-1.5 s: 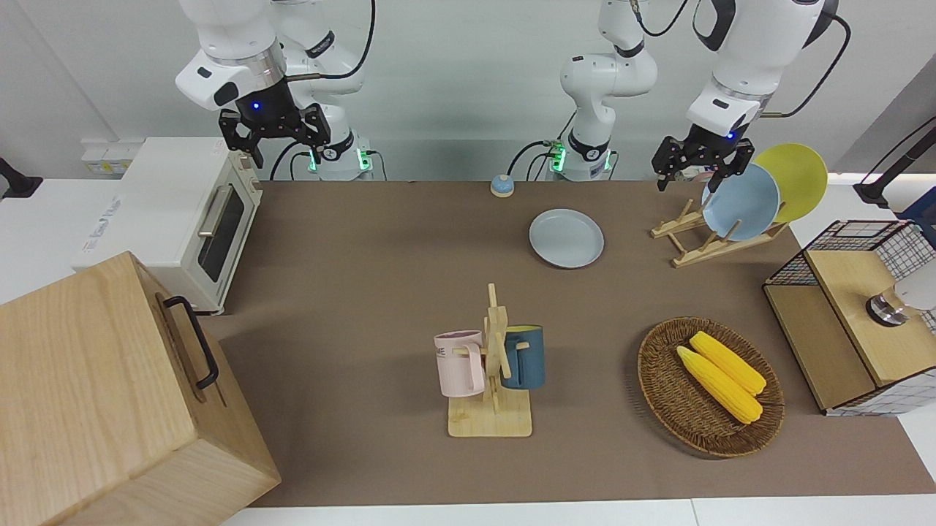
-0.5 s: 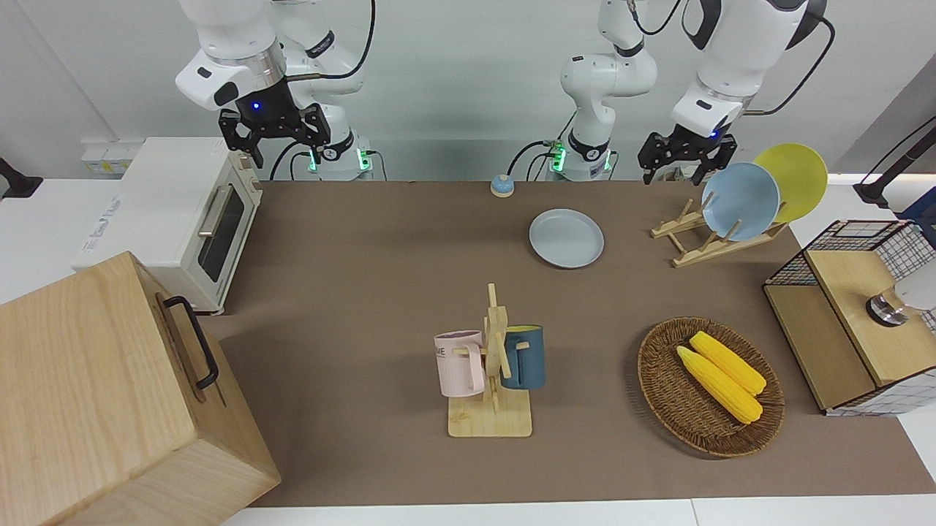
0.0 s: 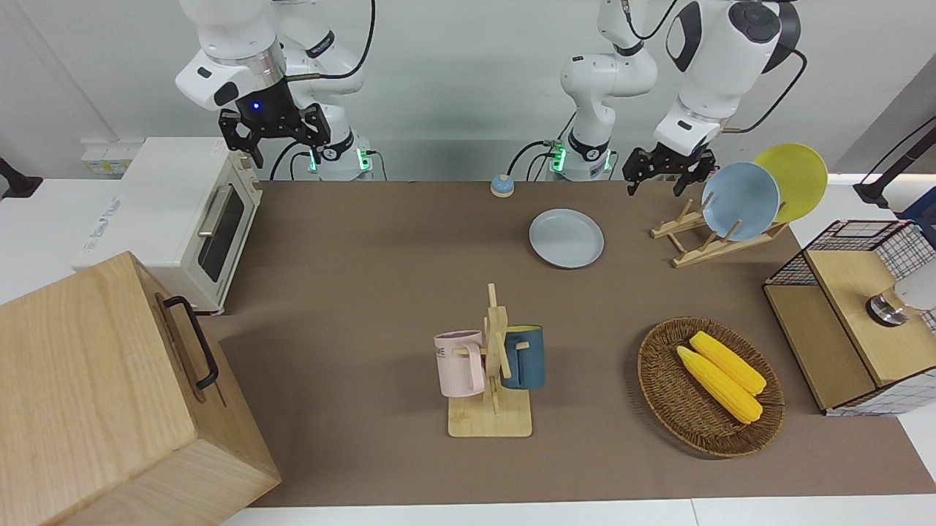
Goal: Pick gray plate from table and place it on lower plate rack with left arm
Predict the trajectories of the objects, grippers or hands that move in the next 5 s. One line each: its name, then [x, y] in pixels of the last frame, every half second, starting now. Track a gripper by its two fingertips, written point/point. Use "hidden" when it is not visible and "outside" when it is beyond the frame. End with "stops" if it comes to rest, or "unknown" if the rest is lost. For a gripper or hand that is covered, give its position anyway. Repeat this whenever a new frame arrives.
robot's left gripper: [632, 193]/[674, 193] [617, 209]/[657, 210] [602, 222]/[640, 223] [591, 231]/[627, 232] [584, 239]/[619, 240] [577, 244]/[611, 247] [580, 248]/[595, 249] [584, 248]/[587, 248] [586, 245]/[588, 245] [593, 234]/[595, 234] [600, 220]/[601, 220]

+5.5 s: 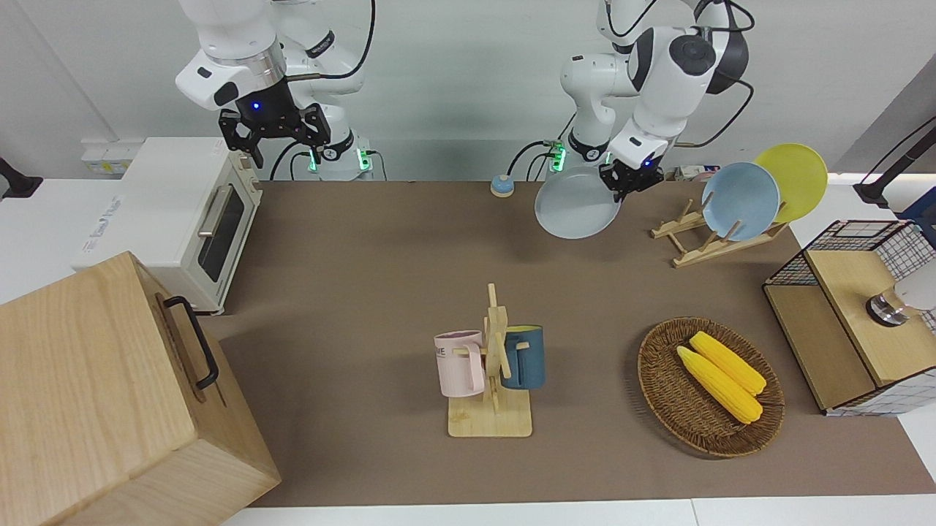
gray plate: [578, 203] [604, 189] [640, 186] [676, 183] [689, 190] [701, 197] [709, 206] [709, 215] [708, 220] [700, 225] [697, 222]
robot's left gripper: [617, 200]/[618, 200] [643, 182]/[645, 182] [682, 168]/[684, 168] [720, 161]/[722, 160] [745, 156]/[747, 156] [745, 165]/[747, 164] [744, 182]/[745, 181] [738, 185]/[740, 184] [725, 193]/[726, 192] [720, 197]/[724, 194] [705, 207]/[734, 182]

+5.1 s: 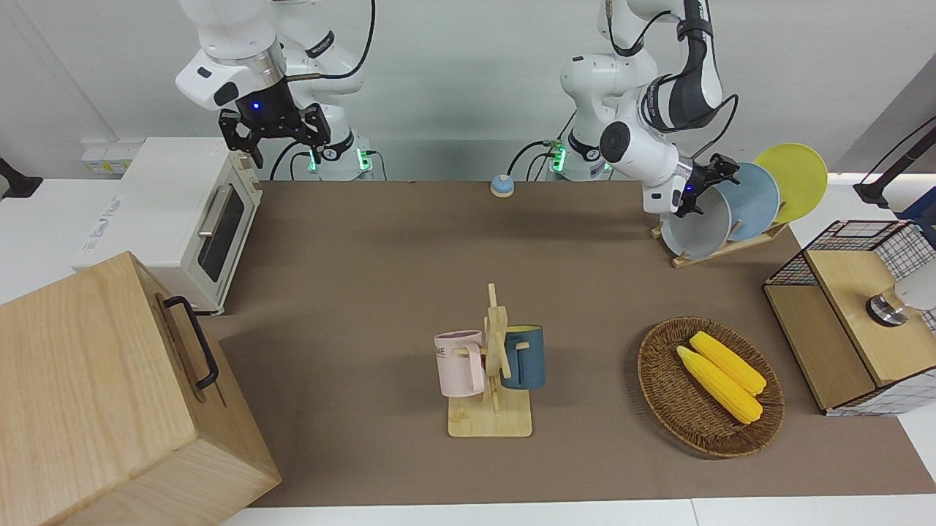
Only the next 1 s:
robot's left gripper: [703, 208]/[735, 181] [676, 225]/[710, 198] [631, 218]/[671, 200]

